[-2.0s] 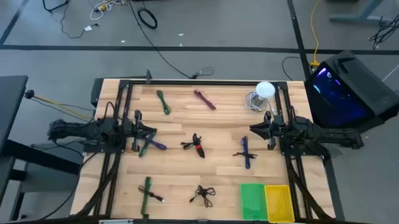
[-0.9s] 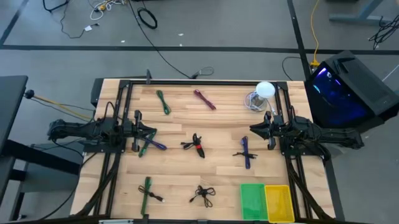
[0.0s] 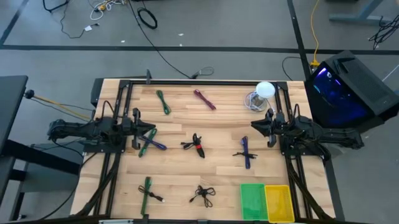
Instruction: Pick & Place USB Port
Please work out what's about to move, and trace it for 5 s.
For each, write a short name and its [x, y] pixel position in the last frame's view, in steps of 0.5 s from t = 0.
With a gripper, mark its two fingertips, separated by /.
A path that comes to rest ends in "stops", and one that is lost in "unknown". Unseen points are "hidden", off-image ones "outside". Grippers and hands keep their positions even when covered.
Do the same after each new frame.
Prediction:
green coiled cable: [163, 102] [163, 102] [163, 102] [163, 102] [163, 102] [173, 101] [185, 100] [195, 109] [196, 114] [196, 114] [211, 123]
robot's left gripper: [156, 126]/[156, 127] [151, 109]/[151, 109] [149, 94]/[153, 98] [157, 95]/[165, 97] [158, 101]/[166, 102] [162, 103]/[165, 104] [181, 97]/[181, 98] [195, 109]/[195, 110] [196, 115]/[196, 116] [197, 115]/[197, 117] [192, 115]/[192, 118]
robot's right gripper: [251, 125]/[251, 122] [254, 116]/[254, 114] [247, 118]/[248, 116] [245, 120]/[246, 118] [245, 121]/[245, 119] [245, 121]/[245, 119] [245, 120]/[245, 118] [219, 116]/[220, 110] [197, 118]/[199, 109] [196, 111]/[196, 110] [209, 112]/[209, 111]

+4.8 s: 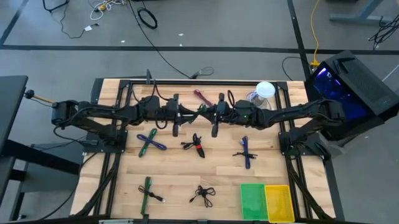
green coiled cable: [198, 114] [231, 136] [247, 170] [259, 180] [271, 190] [282, 200] [282, 199] [275, 198] stops
robot's left gripper: [196, 115]/[196, 119] [181, 111]/[181, 114] [178, 111]/[179, 115] stops
robot's right gripper: [198, 110]/[199, 109] [231, 134]/[231, 134] [247, 167]/[247, 167] [258, 178]/[258, 178] [273, 185]/[273, 185] [281, 196]/[281, 196] [282, 195]/[283, 195] [278, 196]/[283, 193] [275, 180]/[281, 177] [248, 151]/[253, 146] [222, 118]/[226, 113]

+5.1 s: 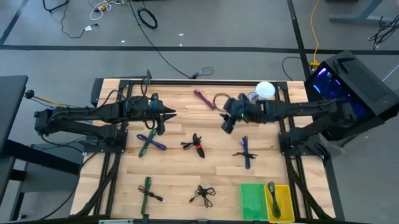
robot's left gripper: [176, 111]/[176, 114] [175, 108]/[176, 111] [174, 102]/[175, 105] [189, 92]/[190, 94] [196, 93]/[197, 96] [200, 97]/[200, 101] [203, 97]/[202, 104] [206, 99]/[205, 106] [205, 102]/[204, 109] stops
robot's right gripper: [220, 113]/[224, 108] [210, 107]/[213, 102] [209, 101]/[213, 97] [207, 103]/[210, 98] [208, 105]/[211, 100] [207, 107]/[210, 102] [203, 111]/[205, 105] [200, 115]/[202, 109] stops

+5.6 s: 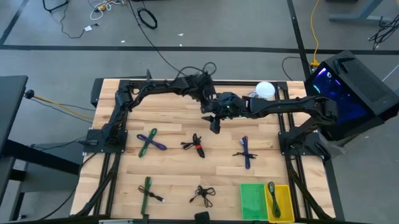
maroon coiled cable: hidden hidden hidden hidden [205, 100] [205, 100] [205, 100] [204, 100] [203, 100] [202, 101] [207, 113]
robot's left gripper: [210, 100]/[212, 106] [209, 100]/[213, 105] [206, 109]/[210, 114] [207, 111]/[210, 116] [190, 103]/[191, 109] [179, 114]/[181, 120] [176, 130]/[176, 137] [176, 132]/[176, 139] [176, 132]/[176, 139] [177, 130]/[178, 136] [182, 126]/[183, 133]
robot's right gripper: [202, 118]/[204, 112] [206, 121]/[207, 115] [205, 126]/[207, 120] [205, 127]/[206, 121] [209, 127]/[211, 120] [214, 111]/[217, 105] [211, 112]/[215, 107] [213, 111]/[217, 107] [210, 109]/[213, 105] [210, 108]/[210, 107] [212, 115]/[212, 115]

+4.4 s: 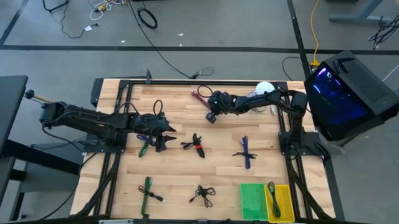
maroon coiled cable: [203, 101] [203, 108] [223, 135] [245, 153] [265, 159] [270, 169] [275, 186] [281, 190] [284, 191] [286, 196] [287, 193]
robot's left gripper: [176, 131]/[177, 138] [182, 126]/[183, 133] stops
robot's right gripper: [211, 108]/[211, 107] [210, 109]/[210, 109] [230, 144]/[231, 144] [258, 164]/[259, 163] [278, 168]/[278, 168] [279, 180]/[279, 180] [289, 199]/[289, 199] [298, 203]/[298, 203] [299, 203]/[299, 202] [301, 210]/[301, 210] [302, 203]/[302, 203]

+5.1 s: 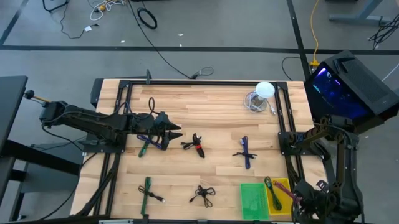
maroon coiled cable: [287, 192] [284, 185] [278, 190] [277, 194] stops
black USB cable: [245, 155] [245, 155] [245, 155] [245, 155] [245, 155] [245, 155] [245, 155] [245, 155] hidden hidden [245, 166]
robot's right gripper: [302, 204]/[302, 203] [298, 196]/[298, 196] [289, 205]/[291, 203] [283, 200]/[288, 195] [268, 178]/[272, 172] [249, 161]/[252, 155] [249, 154]/[251, 148] [244, 156]/[246, 151] [243, 155]/[244, 153] [243, 153]/[243, 153] [242, 160]/[242, 160]

